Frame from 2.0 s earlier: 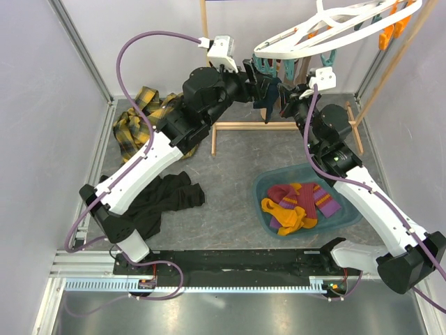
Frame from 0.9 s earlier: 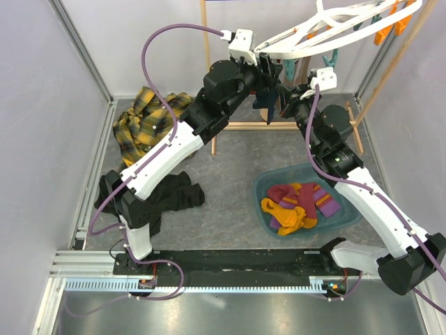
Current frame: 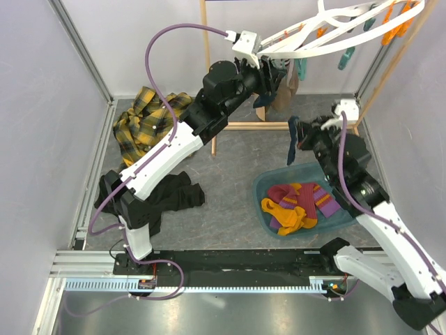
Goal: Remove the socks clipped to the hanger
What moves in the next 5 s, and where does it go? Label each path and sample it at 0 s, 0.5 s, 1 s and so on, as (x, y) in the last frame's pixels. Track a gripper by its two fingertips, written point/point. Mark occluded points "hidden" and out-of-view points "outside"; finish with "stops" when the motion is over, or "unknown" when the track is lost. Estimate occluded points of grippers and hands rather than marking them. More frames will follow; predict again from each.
navy sock: (293, 140) (296, 180) (307, 202) (311, 207) stops
robot's left gripper: (274, 66)/(286, 70) (250, 99)/(269, 108) (224, 127)/(243, 139) (212, 132)/(232, 145) (216, 135)/(235, 149) (219, 137)/(237, 150) (240, 82)/(262, 89) (252, 73)/(271, 77) (252, 66)/(270, 69) (256, 65)/(275, 69) (255, 68)/(276, 73)
robot's right gripper: (297, 120)/(297, 120) (302, 164)/(302, 164) (305, 181)/(316, 186) (282, 143)/(299, 144) (255, 103)/(277, 102) (266, 96)/(266, 96) (271, 91)/(271, 91) stops

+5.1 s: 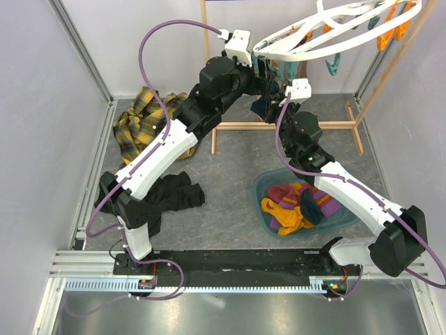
navy sock: (266, 100) (265, 96) (265, 95) (265, 96) (267, 102) (276, 134) (290, 180) (294, 190) stops
robot's left gripper: (254, 68)/(275, 72) (245, 60)/(265, 64) (248, 63)/(267, 67) (259, 60)/(270, 62) (266, 59)/(266, 59) (265, 63)/(273, 65) (248, 84)/(268, 91) (229, 109)/(249, 119) (202, 129)/(223, 140) (185, 125)/(209, 134) (185, 125)/(208, 134)
robot's right gripper: (268, 93)/(268, 93) (269, 89)/(269, 89) (269, 90)/(269, 90) (268, 90)/(268, 90) (270, 93)/(270, 93) (280, 132)/(280, 132) (297, 179)/(297, 179) (299, 180)/(311, 186) (272, 140)/(288, 141) (253, 103)/(272, 101) (250, 88)/(271, 88)

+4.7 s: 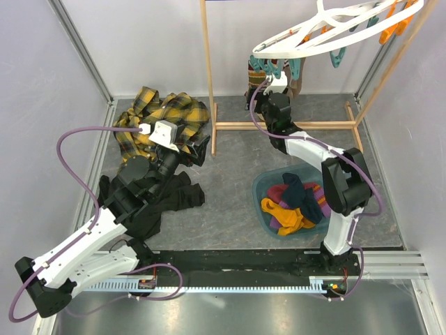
beige striped sock: (259, 89) (259, 89) (259, 90) (252, 96) (253, 103) (255, 109) (258, 112) stops
beige striped sock: (270, 87) (270, 87) (271, 87) (266, 87) (253, 88) (248, 91) (249, 94) stops
robot's left gripper: (185, 125)/(208, 134) (185, 125)/(208, 134) (186, 126)/(209, 134) (187, 126)/(210, 135) (189, 126)/(211, 135) (202, 121)/(222, 130) (229, 78)/(250, 84) (235, 73)/(252, 76) (243, 70)/(257, 72) (248, 68)/(260, 70) (254, 69)/(263, 70)
robot's right gripper: (249, 94)/(270, 93) (247, 84)/(267, 84) (258, 93)/(258, 93) (250, 91)/(250, 91) (249, 104)/(249, 104) (256, 111)/(256, 111) (259, 113)/(259, 113) (258, 114)/(258, 114) (254, 114)/(254, 114) stops

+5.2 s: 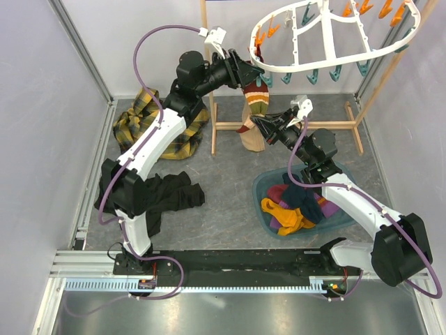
beige striped sock: (255, 114) (259, 134) (276, 162) (285, 190) (285, 195) stops
beige striped sock: (252, 96) (255, 98) (255, 99) (252, 99) (258, 108) (259, 102) (253, 98) (261, 87) (273, 85) stops
robot's left gripper: (256, 69)/(263, 70) (261, 64)/(261, 64) (256, 63)/(256, 63) (254, 61)/(259, 62) (255, 69)/(264, 71) (254, 71)/(264, 75) (260, 74)/(269, 78) (219, 86)/(239, 96) (199, 133)/(220, 144) (189, 129)/(212, 138) (188, 129)/(211, 138)
robot's right gripper: (253, 116)/(253, 116) (258, 124)/(259, 124) (286, 148)/(288, 148) (300, 176)/(304, 179) (312, 171)/(322, 180) (277, 136)/(294, 134) (256, 105)/(278, 97) (244, 95)/(264, 88) (251, 87)/(251, 87) (251, 87)/(262, 83) (255, 82)/(275, 77)

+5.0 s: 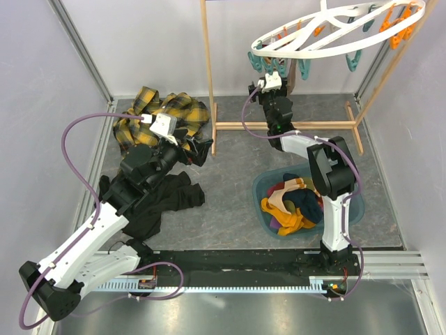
beige striped sock: (272, 84) (266, 88) (266, 90) (258, 95) (249, 99) (252, 105) (254, 112) (255, 115) stops
robot's left gripper: (188, 129)/(211, 138) (189, 129)/(212, 138) (189, 129)/(212, 138) (189, 129)/(212, 138) (189, 128)/(213, 136) (205, 99)/(227, 107) (225, 67)/(242, 72) (240, 69)/(250, 70) (244, 64)/(253, 64) (254, 70)/(260, 72) (254, 70)/(260, 72)
robot's right gripper: (255, 82)/(275, 77) (260, 85)/(279, 81) (264, 92)/(264, 91) (255, 89)/(255, 89) (249, 98)/(249, 98) (252, 113)/(252, 113) (254, 119)/(254, 119) stops

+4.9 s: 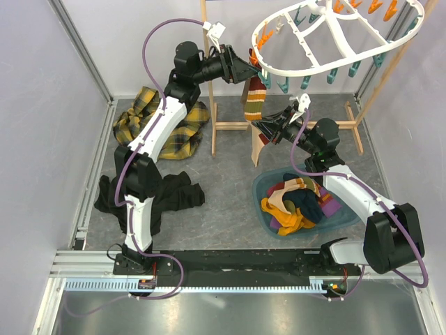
beige striped sock: (256, 119) (256, 119) (256, 119) (256, 119) (256, 119) (256, 119) (256, 136) (270, 152) (294, 175) (305, 195) (307, 195)
robot's left gripper: (254, 69)/(261, 71) (252, 68)/(258, 70) (250, 66)/(256, 69) (251, 65)/(257, 68) (258, 72)/(263, 75) (261, 65)/(265, 69) (264, 64)/(264, 64) (262, 65)/(262, 65) (259, 62)/(259, 62) (264, 68)/(264, 68) (266, 69)/(266, 69)
robot's right gripper: (253, 121)/(254, 121) (253, 121)/(253, 121) (253, 122)/(253, 121) (253, 122)/(253, 122) (253, 122)/(253, 122) (252, 123)/(253, 122) (252, 124)/(252, 124) (267, 137)/(267, 137) (306, 150)/(306, 150) (323, 179)/(327, 184) (326, 166)/(341, 182)

